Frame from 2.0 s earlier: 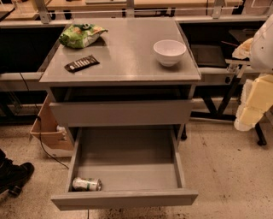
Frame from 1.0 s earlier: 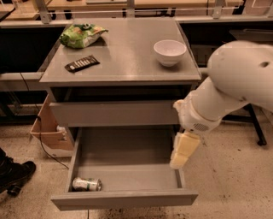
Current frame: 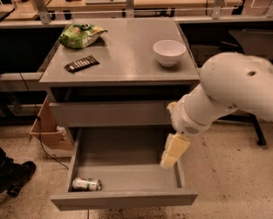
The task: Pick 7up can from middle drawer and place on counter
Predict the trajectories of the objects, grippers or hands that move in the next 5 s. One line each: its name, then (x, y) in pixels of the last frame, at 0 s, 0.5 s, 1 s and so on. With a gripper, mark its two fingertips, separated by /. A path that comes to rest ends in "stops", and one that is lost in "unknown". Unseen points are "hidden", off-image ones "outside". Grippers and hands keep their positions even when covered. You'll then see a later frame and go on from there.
robot gripper with yellow fingers: (165, 166)/(168, 107) (144, 167)/(152, 114) (124, 169)/(135, 122) (109, 170)/(124, 127) (106, 174)/(120, 130) (100, 183)/(113, 142) (95, 189)/(107, 151) (88, 188)/(100, 155) (82, 187)/(95, 155) (80, 188)/(92, 162) (81, 188)/(90, 168)

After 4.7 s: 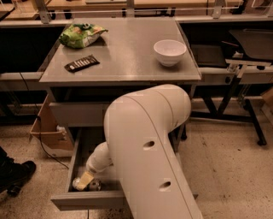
silver and green 7up can: (87, 184) (88, 181) hidden hidden hidden (96, 148) (105, 151) (107, 151) (110, 141) (115, 126) (118, 115)
robot gripper with yellow fingers: (79, 189)/(92, 164) (81, 187)/(89, 170) (82, 180)/(89, 166) (84, 171)/(90, 157) (87, 164)/(93, 150) (91, 156)/(96, 142) (99, 156)/(105, 143) (101, 155)/(107, 142) (105, 146)/(111, 131) (109, 131)/(115, 116) (112, 121)/(119, 105)

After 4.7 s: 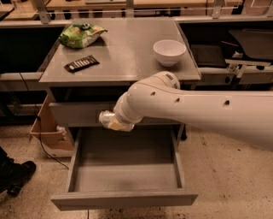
silver and green 7up can: (116, 121) (119, 113) (122, 104) (117, 83) (112, 62) (106, 54) (108, 56) (111, 60) stops
robot gripper with yellow fingers: (110, 126)/(117, 111) (113, 118)/(120, 102) (116, 110)/(123, 94) (110, 89)/(118, 71) (105, 67)/(113, 49) (100, 59)/(107, 43) (102, 61)/(109, 45) (105, 64)/(112, 49) (104, 68)/(114, 46) (103, 77)/(118, 38) (105, 81)/(122, 31)

